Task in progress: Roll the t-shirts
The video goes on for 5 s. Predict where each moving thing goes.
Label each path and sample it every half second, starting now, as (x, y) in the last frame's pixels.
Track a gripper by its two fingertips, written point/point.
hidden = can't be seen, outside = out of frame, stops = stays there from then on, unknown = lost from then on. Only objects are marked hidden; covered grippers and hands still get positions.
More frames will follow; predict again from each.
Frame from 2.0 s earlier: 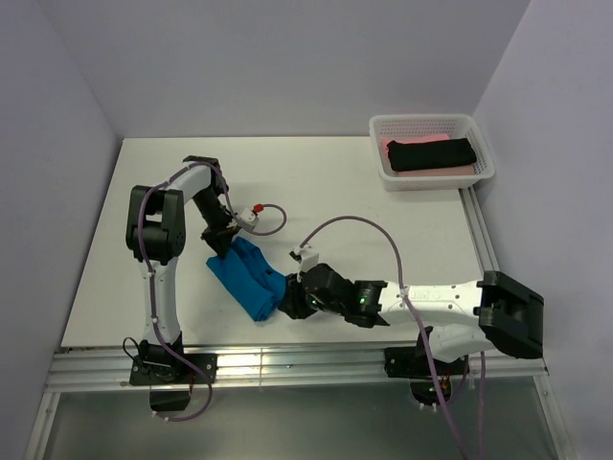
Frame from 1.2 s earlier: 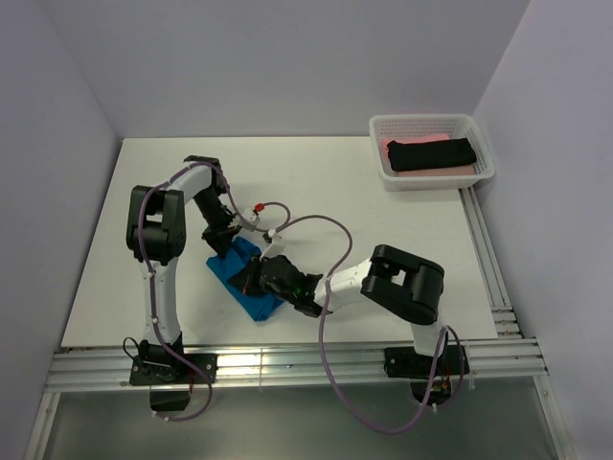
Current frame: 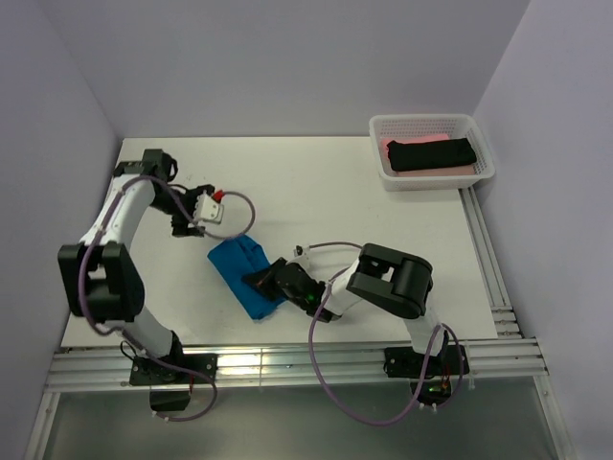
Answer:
blue t-shirt: (246, 277) (251, 267) (252, 266) (252, 266) (252, 265) (252, 272) (253, 272) (253, 273) (252, 272) (250, 276) (245, 284)
robot's left gripper: (211, 211)/(205, 237) (220, 240)/(216, 267) (220, 242)/(217, 268) (222, 235)/(220, 255) (220, 253)/(219, 253) (214, 261)/(214, 262) (215, 264)/(214, 265) (214, 264)/(214, 265) (214, 264)/(214, 265) (207, 272)/(206, 272) (205, 277)/(205, 277)
robot's right gripper: (245, 277)/(245, 277) (247, 270)/(247, 270) (246, 270)/(246, 270) (245, 269)/(245, 269) (245, 270)/(245, 270) (267, 270)/(276, 272) (239, 311)/(263, 290) (247, 323)/(263, 298) (259, 304)/(259, 304) (261, 304)/(261, 304) (266, 303)/(266, 303)

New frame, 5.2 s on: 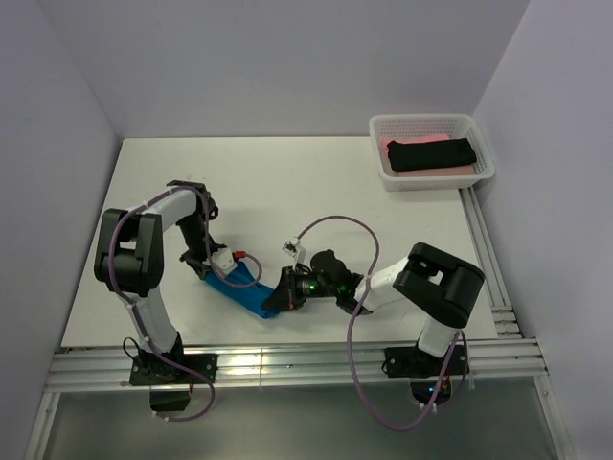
robot's left gripper: (204, 278)/(204, 279) (205, 281)/(205, 282) (205, 281)/(205, 282) (205, 282)/(204, 282) (204, 281)/(204, 281) (204, 281)/(204, 281) (204, 281)/(204, 281) (204, 281)/(204, 282) (209, 279)/(204, 281) (224, 258)/(212, 266) (217, 229)/(205, 246)
robot's right gripper: (263, 307)/(263, 307) (268, 313)/(268, 313) (267, 314)/(268, 314) (265, 315)/(270, 316) (285, 322)/(298, 316) (238, 334)/(260, 307) (237, 332)/(251, 304) (253, 314)/(253, 314) (252, 318)/(254, 315) (249, 322)/(251, 319) (246, 325)/(249, 322)

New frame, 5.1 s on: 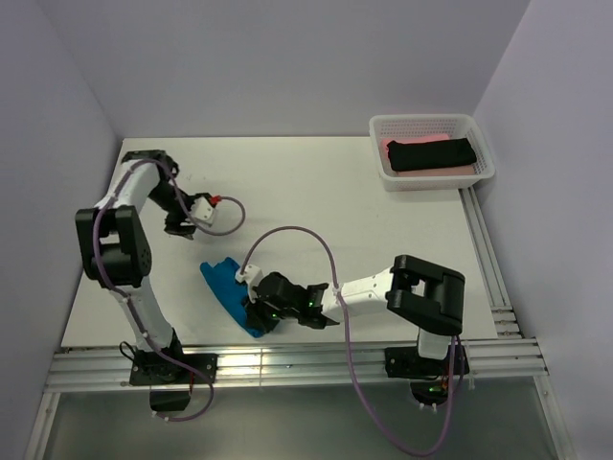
blue t-shirt: (236, 296) (237, 295) (238, 294) (239, 293) (240, 292) (241, 292) (242, 291) (245, 289) (245, 287) (242, 289) (237, 296)
robot's left gripper: (203, 220)/(194, 239) (186, 262)/(187, 283) (201, 254)/(205, 277) (210, 259)/(212, 282) (212, 258)/(214, 280) (213, 260)/(214, 279) (220, 266)/(220, 271) (219, 268)/(218, 270) (212, 273)/(211, 275) (209, 276)/(208, 278) (206, 278)/(205, 280)
robot's right gripper: (247, 325)/(249, 322) (246, 321)/(248, 319) (247, 319)/(249, 317) (249, 316)/(251, 315) (249, 315)/(251, 314) (249, 315)/(251, 314) (249, 315)/(251, 314) (251, 312)/(253, 310) (258, 303)/(265, 300) (263, 309)/(282, 297) (262, 328)/(284, 303)

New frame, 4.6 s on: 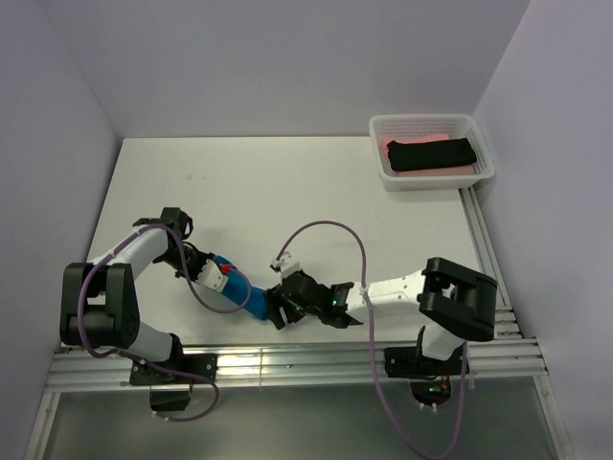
blue t-shirt: (241, 289) (237, 297) (238, 294) (239, 292) (240, 291) (241, 290) (243, 289) (247, 288) (250, 287) (253, 287) (255, 286)
robot's left gripper: (208, 276)/(207, 279) (206, 278)/(205, 280) (206, 278)/(205, 280) (206, 278)/(204, 280) (206, 278)/(204, 280) (206, 278)/(204, 280) (208, 276)/(204, 283) (215, 271)/(198, 299) (185, 243)/(185, 275) (123, 192)/(146, 223) (95, 166)/(136, 201)
robot's right gripper: (269, 315)/(290, 301) (256, 334)/(276, 307) (229, 342)/(245, 312) (236, 338)/(247, 310) (243, 327)/(251, 306) (250, 315)/(252, 310) (252, 316)/(255, 311) (265, 316)/(268, 311) (272, 316)/(275, 311) stops

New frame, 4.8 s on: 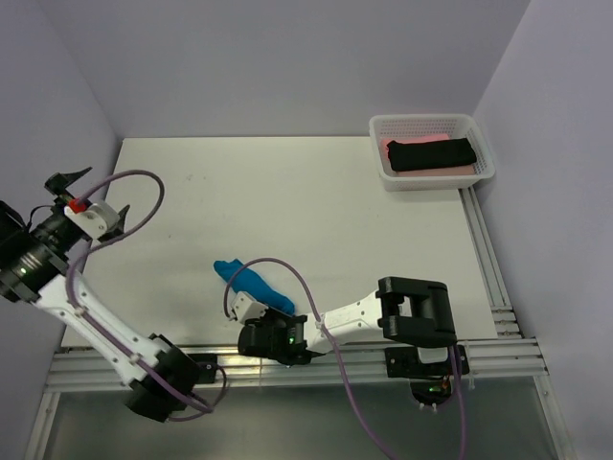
blue t-shirt: (254, 287) (256, 286) (258, 286) (262, 286) (263, 287) (263, 287) (264, 286) (264, 286) (265, 286) (267, 286) (271, 286)
robot's left gripper: (93, 169)/(129, 204) (48, 158)/(105, 174) (43, 146)/(104, 155) (56, 160)/(97, 163) (139, 192)/(171, 202) (189, 246)/(208, 272) (211, 255)/(218, 288) (228, 258)/(227, 292) (239, 250)/(237, 283) (245, 259)/(239, 287) (247, 272)/(245, 278)

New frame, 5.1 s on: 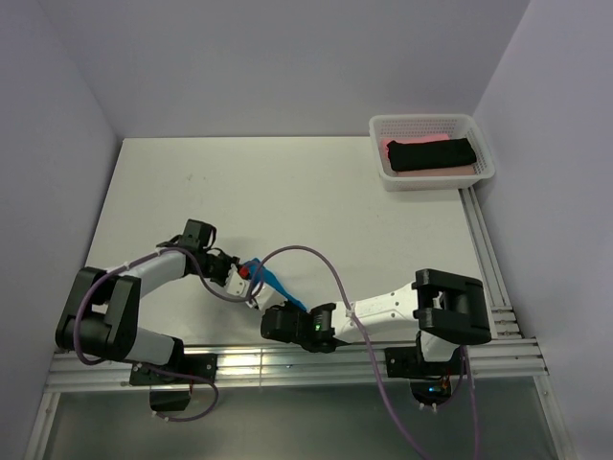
blue t-shirt: (272, 286) (276, 285) (277, 285) (279, 284) (277, 283) (276, 283) (276, 283) (277, 283) (285, 267) (294, 248) (303, 236)
robot's left gripper: (248, 272)/(248, 274) (251, 271)/(250, 273) (252, 272)/(251, 275) (252, 272)/(251, 275) (251, 273)/(250, 275) (250, 273)/(249, 275) (249, 272)/(248, 275) (253, 269)/(252, 272) (264, 255)/(264, 257) (276, 236)/(276, 239) (290, 216)/(290, 218)
robot's right gripper: (286, 320)/(289, 315) (280, 328)/(295, 311) (285, 333)/(307, 308) (295, 331)/(316, 305) (294, 328)/(312, 301) (290, 325)/(309, 298) (293, 318)/(299, 310) (298, 311)/(301, 308) (317, 290)/(322, 287) (331, 266)/(336, 263) (346, 245)/(351, 243)

